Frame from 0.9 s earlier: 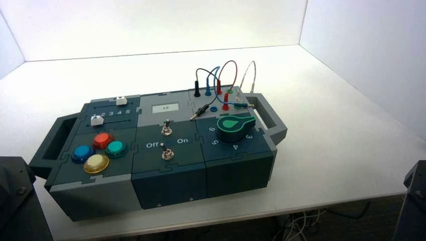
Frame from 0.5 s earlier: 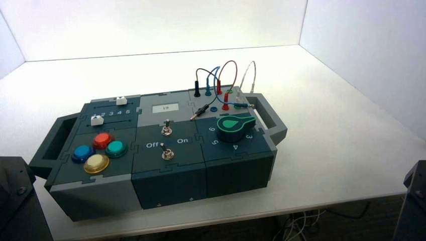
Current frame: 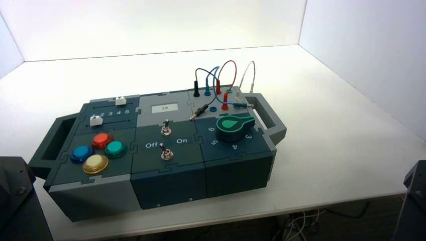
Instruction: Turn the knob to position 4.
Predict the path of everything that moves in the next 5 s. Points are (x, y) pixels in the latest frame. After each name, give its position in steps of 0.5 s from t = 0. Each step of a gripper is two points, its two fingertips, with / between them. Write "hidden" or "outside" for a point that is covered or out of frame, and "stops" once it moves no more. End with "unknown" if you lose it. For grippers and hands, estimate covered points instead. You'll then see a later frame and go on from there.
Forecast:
robot's right gripper: outside (331, 21)/(331, 21) (291, 52)/(291, 52) (269, 83)/(269, 83) (259, 99)/(260, 99) (254, 104)/(255, 104) (255, 111)/(255, 111) (250, 112)/(250, 112) (250, 116)/(251, 116) (259, 128)/(259, 128) (258, 127)/(258, 127)

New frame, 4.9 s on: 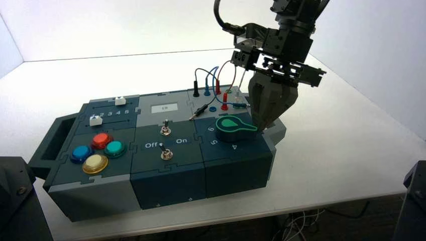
robot's right gripper: (259, 128)/(259, 128) (256, 125)/(256, 125) (253, 128)/(253, 128) (253, 129)/(254, 129) (254, 133)/(254, 133) (253, 138)/(254, 138) (251, 136)/(251, 136) (250, 138)/(250, 138) (248, 139)/(249, 139) stops

